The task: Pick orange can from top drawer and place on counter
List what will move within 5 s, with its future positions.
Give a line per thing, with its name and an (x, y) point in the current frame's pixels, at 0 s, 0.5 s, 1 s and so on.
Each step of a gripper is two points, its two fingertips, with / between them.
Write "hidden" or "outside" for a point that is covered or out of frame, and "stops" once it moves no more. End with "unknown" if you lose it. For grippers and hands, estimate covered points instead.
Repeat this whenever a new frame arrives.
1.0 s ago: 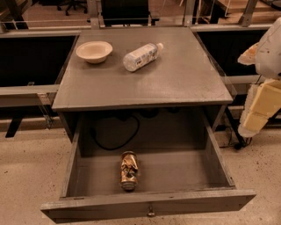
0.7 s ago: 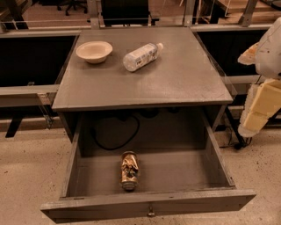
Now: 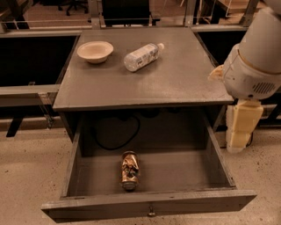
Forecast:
robot gripper with yellow fingers: (208, 78)/(234, 151) (205, 80)/(237, 153) (182, 96)/(228, 161) (158, 113)/(217, 168) (150, 118)/(212, 163) (143, 121)/(207, 158) (137, 124)/(204, 154) (128, 129)/(194, 150) (115, 140)/(173, 146) (114, 153)/(169, 156) (115, 164)/(160, 164)

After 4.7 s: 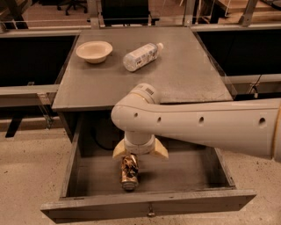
crumpled orange can: (130, 171) (131, 171) (133, 171) (133, 153) (139, 127) (144, 102) (145, 79) (143, 79) (141, 79) stops
robot gripper with yellow fingers: (113, 158)/(167, 159) (117, 167)/(156, 167) (120, 175)/(145, 175) (121, 160)/(146, 161) (128, 133)/(152, 134) (133, 107)/(157, 109) (131, 80)/(155, 87) (130, 80)/(153, 88) (128, 80)/(151, 89) (127, 77)/(153, 88) (124, 69)/(161, 86)

